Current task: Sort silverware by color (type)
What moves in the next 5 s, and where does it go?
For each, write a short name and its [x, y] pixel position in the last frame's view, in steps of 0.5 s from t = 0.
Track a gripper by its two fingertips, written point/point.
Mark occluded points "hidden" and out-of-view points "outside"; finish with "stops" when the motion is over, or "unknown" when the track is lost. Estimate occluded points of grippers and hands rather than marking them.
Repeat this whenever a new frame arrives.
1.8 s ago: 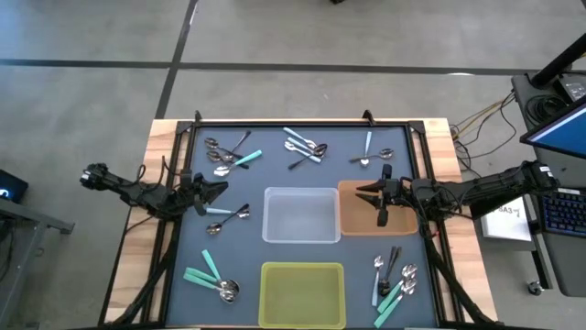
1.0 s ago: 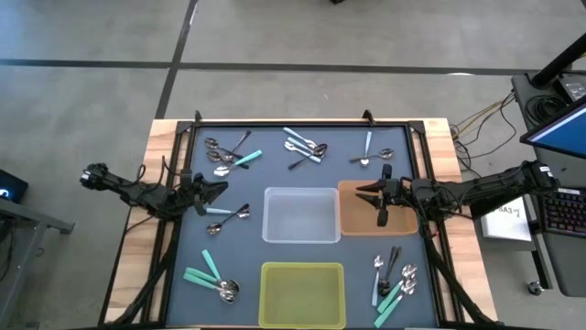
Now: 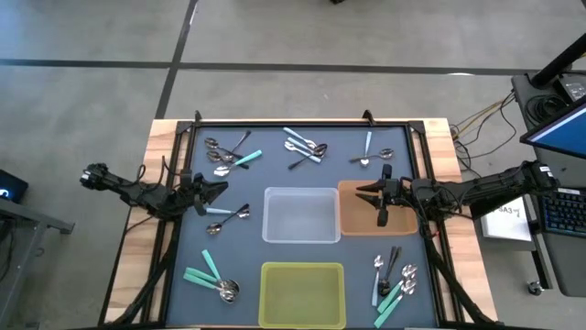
robot's right gripper: [355, 195]/[355, 190] [355, 195]/[355, 190] [355, 195]/[355, 190] [355, 195]/[355, 190] [355, 195]/[355, 190] [356, 187]/[357, 183] [356, 185]/[357, 181] [357, 182]/[357, 180] [358, 177]/[358, 176] [359, 175]/[360, 174] [360, 168]/[360, 167]

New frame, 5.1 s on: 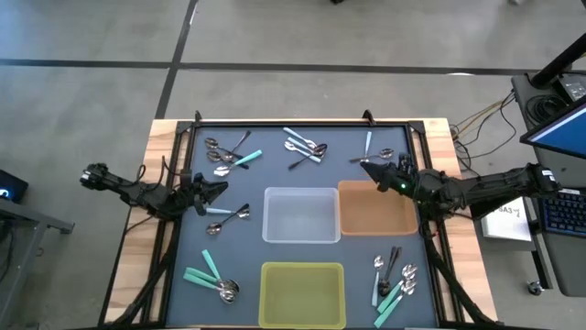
robot's right gripper: [359, 163]/[360, 162] [368, 156]/[371, 155] [370, 159]/[377, 158] [367, 160]/[373, 157] [370, 164]/[372, 157] [375, 163]/[376, 157] [378, 157]/[379, 151] [372, 160]/[373, 155] [371, 163]/[372, 158] [373, 156]/[373, 155] [359, 159]/[359, 159]

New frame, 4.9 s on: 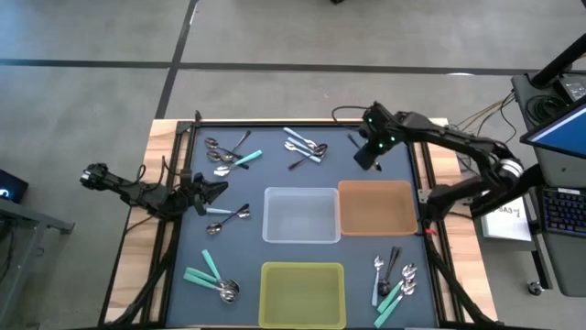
dark metal spoon: [365, 153] [373, 178] [380, 199] [375, 210] stops
spoon with mint green handle: [396, 303] [396, 303] [396, 303] [396, 303] [396, 303] [396, 303] [396, 303] [403, 306] [407, 307] stops
robot's right gripper: [362, 155]/[362, 155] [366, 187]/[366, 187] [379, 202]/[379, 201] [378, 210]/[379, 205] [380, 232]/[383, 229] [373, 266]/[380, 265] [375, 274]/[382, 272] [379, 272]/[381, 271] [363, 266]/[363, 266] [333, 230]/[333, 230] [305, 203]/[305, 203]

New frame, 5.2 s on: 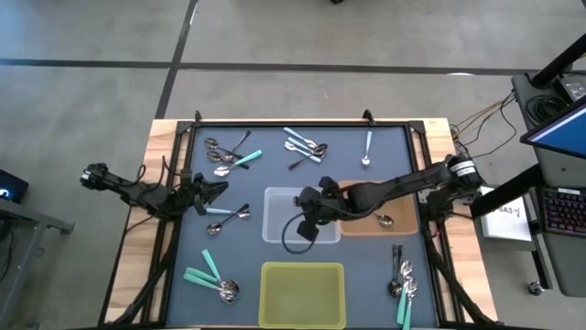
spoon with mint green handle: [404, 292] [404, 292] [404, 292] [404, 292] [403, 292] [399, 288] [395, 284] [389, 277] [381, 268] [373, 258] [346, 260]
dark metal spoon: [395, 272] [395, 272] [395, 272] [395, 272] [393, 272] [386, 271] [378, 270] stops
dark metal spoon: [397, 273] [397, 273] [397, 273] [397, 273] [395, 273] [385, 270] [375, 267] stops
robot's right gripper: [302, 207]/[303, 206] [331, 226]/[333, 223] [373, 280]/[379, 277] [394, 307]/[402, 304] [399, 303]/[407, 300] [398, 297]/[404, 294] [397, 293]/[399, 292] [389, 279]/[391, 277] [378, 262]/[380, 260] [363, 251]/[365, 248] [336, 255]/[337, 252]

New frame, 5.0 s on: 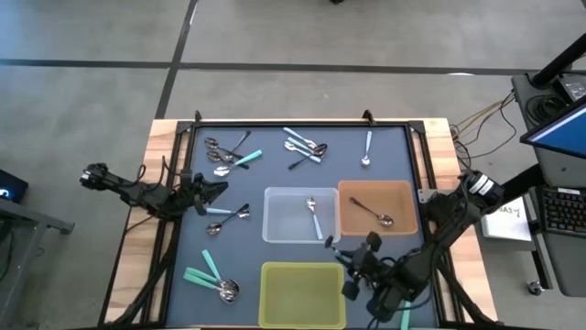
spoon with mint green handle: [346, 260] [326, 264] [313, 279] [311, 287] [300, 314] stops
robot's right gripper: [336, 255]/[337, 252] [322, 265]/[323, 263] [311, 284]/[312, 281] [310, 294]/[311, 289] [306, 286]/[308, 281] [290, 250]/[293, 247] [316, 205]/[318, 200] [322, 174]/[323, 168] [330, 157]/[332, 149] [322, 155]/[322, 147] [313, 160]/[313, 151]

